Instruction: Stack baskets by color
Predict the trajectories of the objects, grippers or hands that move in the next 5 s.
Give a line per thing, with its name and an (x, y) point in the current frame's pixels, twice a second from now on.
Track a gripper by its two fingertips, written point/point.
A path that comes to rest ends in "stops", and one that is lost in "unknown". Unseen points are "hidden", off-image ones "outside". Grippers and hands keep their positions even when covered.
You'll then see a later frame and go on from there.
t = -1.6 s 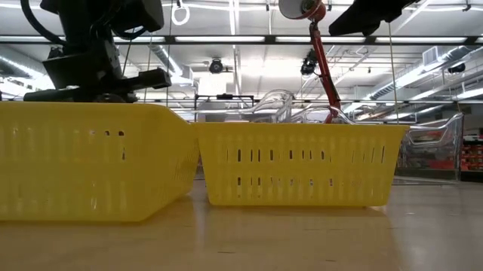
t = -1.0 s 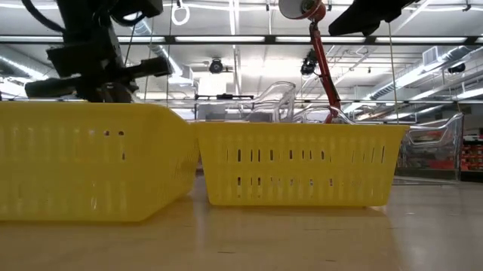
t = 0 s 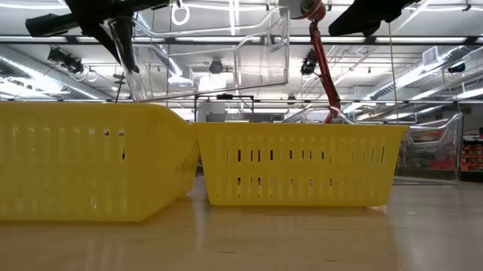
clear plastic bin: (203, 56) (187, 64) (172, 73) (156, 82) (159, 96) (162, 110) (161, 118) (159, 137) (159, 141) stops
robot's left gripper: (136, 73)/(135, 73) (129, 64)/(129, 64) (127, 57)/(126, 57) (142, 86)/(142, 86) (166, 95)/(166, 95) (164, 106)/(164, 106) (161, 108)/(160, 108) (168, 106)/(161, 107) (240, 79)/(233, 82) (297, 47)/(289, 53) (300, 103)/(290, 113)
robot's right gripper: (331, 31)/(329, 34) (330, 32)/(329, 35) (329, 34)/(328, 37) (328, 32)/(327, 35) (328, 31)/(326, 34) (328, 31)/(327, 34) (328, 31)/(326, 34) (332, 51)/(331, 54) (357, 83)/(357, 86) (374, 65)/(373, 70) (370, 43)/(369, 48)

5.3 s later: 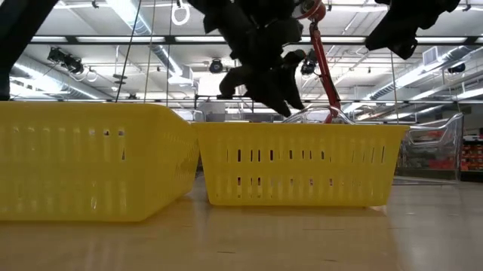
clear plastic bin: (374, 145) (370, 142) (357, 137) (345, 133) (319, 105) (290, 74) (257, 56) (219, 50) (182, 65) (163, 91) (157, 111)
robot's left gripper: (301, 107)/(290, 114) (299, 129)/(289, 134) (293, 146)/(285, 149) (288, 149)/(287, 149) (280, 107)/(279, 107) (280, 63)/(280, 63) (241, 54)/(241, 54) (217, 33)/(217, 33) (171, 61)/(171, 61) (156, 84)/(156, 84) (151, 105)/(150, 105)
robot's right gripper: (367, 44)/(366, 48) (368, 43)/(367, 47) (367, 35)/(366, 40) (374, 28)/(372, 32) (378, 23)/(377, 26) (380, 25)/(380, 26) (380, 24)/(380, 25) stops

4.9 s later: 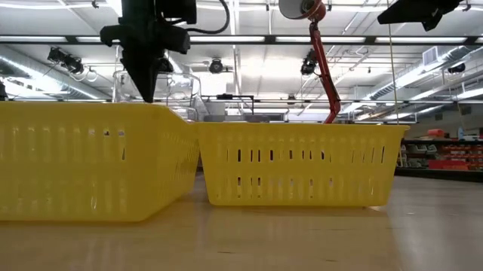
clear plastic bin: (157, 109) (158, 120) (158, 129) stops
yellow slotted basket: hidden hidden hidden hidden hidden hidden hidden hidden (141, 43) (108, 28) (90, 48)
robot's left gripper: (150, 102)/(150, 102) (159, 105)/(153, 104) (164, 88)/(157, 84) (139, 59)/(127, 49) (74, 77)/(51, 65) (78, 131)/(48, 129) (49, 167)/(28, 168) (52, 129)/(50, 129) (163, 51)/(162, 51) outside (173, 15)/(172, 15)
robot's right gripper: (379, 21)/(379, 22) (379, 21)/(379, 22) (379, 21)/(379, 22) (374, 20)/(374, 21) (368, 15)/(368, 16) (364, 14)/(364, 14) (362, 13)/(362, 13) (361, 14)/(361, 15) stops

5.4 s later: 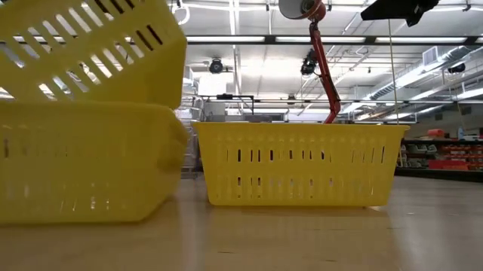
yellow slotted basket: (87, 162) (83, 163) (83, 163) (80, 163) (71, 163) (69, 163) (62, 163) (59, 163) (56, 163) stops
yellow slotted basket: (87, 66) (74, 66) (81, 82) (84, 93) (69, 90) (66, 92) (64, 69) (60, 92) (56, 114) (54, 138) (54, 149)
robot's left gripper: (172, 59)/(171, 60) (157, 72)/(153, 73) (182, 76)/(151, 82) (151, 107)/(149, 108) (154, 104)/(144, 105) (147, 101)/(129, 101) (137, 96)/(131, 95) (114, 89)/(112, 88) (115, 121)/(105, 119) (136, 112)/(97, 102) (217, 104)/(193, 106)

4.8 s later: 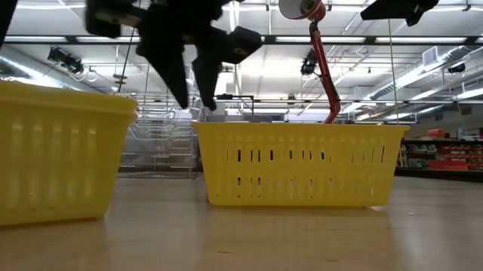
yellow slotted basket: (300, 163) (300, 163) (301, 163) (272, 78) (220, 55) (155, 46) (84, 48) (55, 67) (52, 125) (52, 138) (52, 138)
robot's left gripper: (207, 108)/(184, 107) (236, 119)/(196, 126) (232, 157)/(206, 162) (219, 64)/(217, 63) outside outside outside outside outside (122, 54)/(121, 41) (205, 41)/(207, 41)
robot's right gripper: (362, 17)/(362, 17) (362, 17)/(362, 17) (362, 21)/(362, 21) (363, 21)/(363, 21) (370, 23)/(370, 23) (372, 19)/(372, 20) (377, 17)/(376, 18) (378, 15)/(377, 15) (377, 14)/(377, 15) (380, 15)/(380, 15) (398, 28)/(398, 29)

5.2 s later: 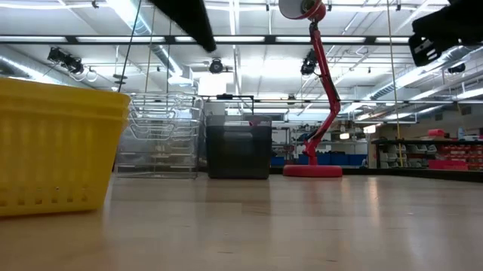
robot's left gripper: (213, 47)/(213, 48) (210, 75)/(210, 75) (197, 42)/(197, 41) (147, 1)/(146, 1) outside outside outside (48, 14)/(42, 12) stops
robot's right gripper: (413, 26)/(412, 27) (438, 22)/(437, 23) (430, 29)/(429, 30) (411, 32)/(410, 32) stops

